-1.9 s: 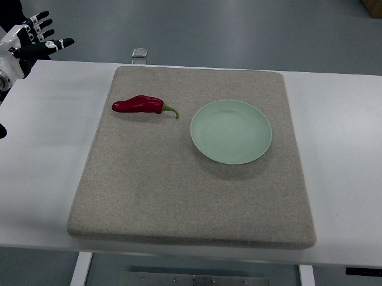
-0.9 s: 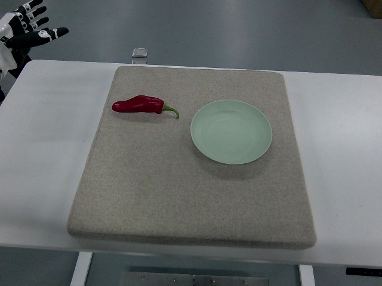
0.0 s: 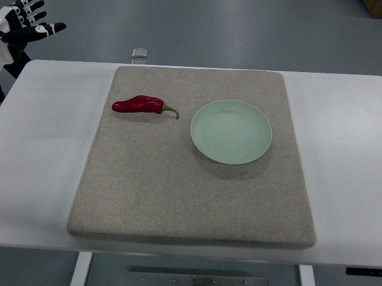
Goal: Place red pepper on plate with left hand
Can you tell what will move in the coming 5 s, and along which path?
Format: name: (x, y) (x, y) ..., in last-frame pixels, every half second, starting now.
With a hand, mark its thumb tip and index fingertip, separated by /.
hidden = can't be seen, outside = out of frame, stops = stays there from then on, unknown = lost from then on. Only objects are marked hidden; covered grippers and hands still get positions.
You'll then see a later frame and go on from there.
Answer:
black and white robot hand: (66, 26)/(40, 0) (90, 32)/(65, 0) (115, 63)/(109, 16) (129, 84)/(140, 35) (135, 92)/(152, 47) (136, 100)/(157, 59) (129, 109)/(154, 70) (134, 112)/(158, 75) (138, 116)/(161, 80) (141, 118)/(162, 86) (143, 118)/(161, 92)

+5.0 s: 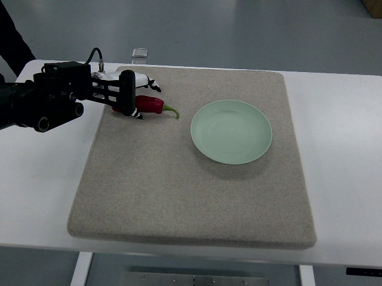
red pepper: (143, 105) (143, 105) (143, 105) (144, 105) (145, 99) (156, 92) (178, 89) (210, 100) (226, 116) (228, 124) (234, 124)
black and white robot hand: (143, 119)/(161, 92) (144, 118)/(161, 96) (145, 118)/(159, 100) (145, 114)/(155, 101) (149, 109)/(156, 95) (159, 101)/(166, 87) (179, 99)/(188, 85) (210, 110)/(221, 96) (226, 125)/(238, 113) (226, 134)/(240, 121) (220, 141)/(249, 117)

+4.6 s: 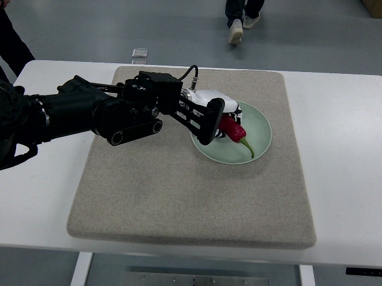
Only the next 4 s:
black and white robot hand: (225, 136)/(241, 125) (219, 142)/(251, 115) (228, 124)/(260, 89) (203, 75)/(218, 27) (158, 40)/(146, 0) (130, 39)/(111, 4) (112, 46)/(88, 17) (111, 59)/(87, 36) (111, 61)/(88, 40)

